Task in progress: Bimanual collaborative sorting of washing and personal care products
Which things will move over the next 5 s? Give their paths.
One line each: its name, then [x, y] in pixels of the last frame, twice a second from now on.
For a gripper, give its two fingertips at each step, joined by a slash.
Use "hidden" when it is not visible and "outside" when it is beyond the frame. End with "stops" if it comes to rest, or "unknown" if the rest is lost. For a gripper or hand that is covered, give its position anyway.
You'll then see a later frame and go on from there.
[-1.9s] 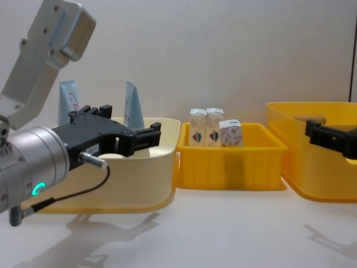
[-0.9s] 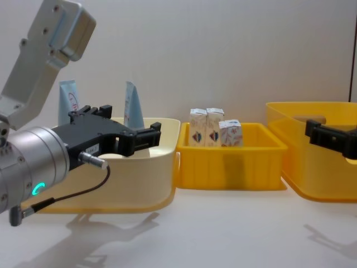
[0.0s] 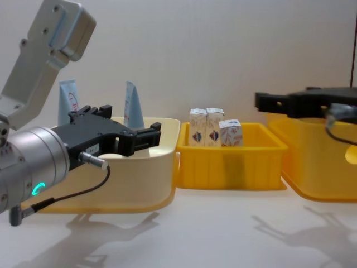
right gripper: [258, 100]/[310, 93] [218, 111]/[264, 103] [195, 111]/[248, 104] [197, 113]/[250, 107] [198, 115]/[252, 109] [201, 126]/[253, 120] [206, 127]/[257, 122] [207, 128]/[258, 123] [208, 131]/[259, 125] [214, 132]/[252, 127] [217, 131]/[249, 128]

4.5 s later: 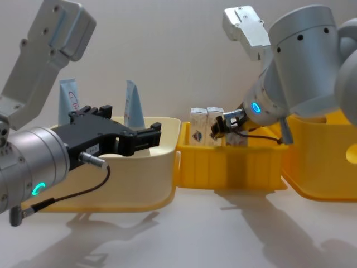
pink floral soap box: [236, 150] [237, 150] [239, 142] [241, 101] [267, 54] [314, 31] [342, 46] [343, 121] [353, 143] stops
right gripper: [214, 132]/[252, 127] [217, 131]/[249, 128] [220, 123]/[248, 120] [225, 83]/[252, 80] [251, 38]/[278, 35] [297, 17]/[323, 14] [323, 33]/[349, 29] [323, 55]/[356, 50] [317, 65]/[356, 59] [315, 68]/[356, 60] [315, 68]/[356, 61]

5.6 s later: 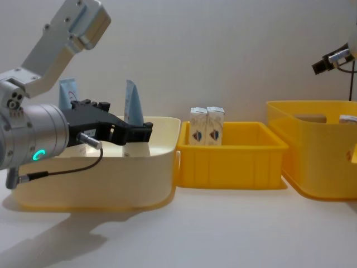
blue and white tube: [136, 137] [136, 137] [132, 136] [134, 136] [135, 136] [135, 135] [134, 135] [133, 135] [133, 135] [132, 112] [136, 53]
left gripper: [105, 107]/[149, 128] [109, 106]/[150, 127] [109, 103]/[149, 125] [117, 102]/[154, 121] [125, 103]/[155, 117] [129, 106]/[151, 114] [132, 107]/[150, 113] [132, 107]/[150, 113] [132, 107]/[150, 113] [130, 83]/[148, 89] [131, 39]/[150, 44]

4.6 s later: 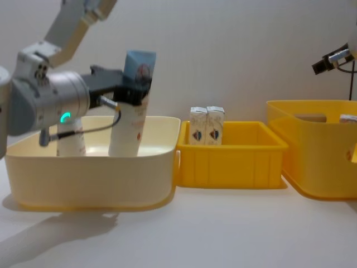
blue and white tube: [132, 107] [137, 40] [142, 0] [143, 0] [142, 0] [142, 0] [144, 0] [145, 3] [147, 6] stops
left gripper: [130, 78]/[148, 83] [131, 39]/[150, 44] outside outside outside outside outside outside outside outside outside
right gripper: [315, 69]/[356, 62] [311, 69]/[355, 61] [295, 68]/[341, 58] [273, 67]/[316, 57] [254, 64]/[296, 56] [229, 60]/[269, 53] [201, 55]/[239, 48] [169, 40]/[208, 34] [135, 23]/[176, 18] [144, 25]/[188, 12] [160, 29]/[197, 16]

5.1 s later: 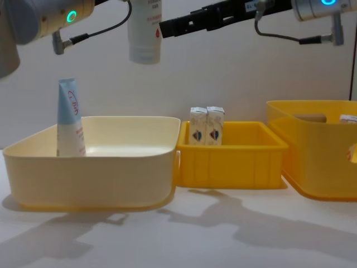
blue and white tube: [145, 7] [155, 5] [163, 1] [170, 0] [179, 0] [185, 0] [186, 0] [186, 0] [186, 0] [186, 0] [189, 0]
right gripper: [162, 30]/[199, 17] [168, 30]/[201, 17] [165, 34]/[198, 21] [164, 34]/[198, 22] [163, 34]/[196, 23] [159, 35]/[188, 26] [156, 36]/[177, 30] [157, 36]/[173, 31] [157, 36]/[173, 31] [157, 36]/[173, 31] [161, 36]/[177, 31]

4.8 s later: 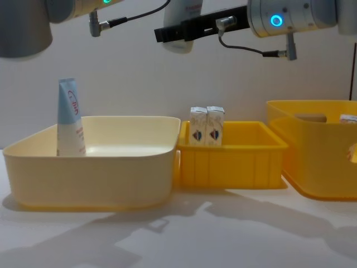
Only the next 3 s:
blue and white tube: [186, 0] [194, 0] [234, 0] [283, 3] [306, 18] [311, 40] [315, 58]
right gripper: [157, 36]/[173, 31] [166, 36]/[182, 31] [207, 35]/[223, 31] [258, 42]/[274, 37] [285, 59]/[302, 53] [297, 82]/[315, 75] [307, 100]/[325, 93]

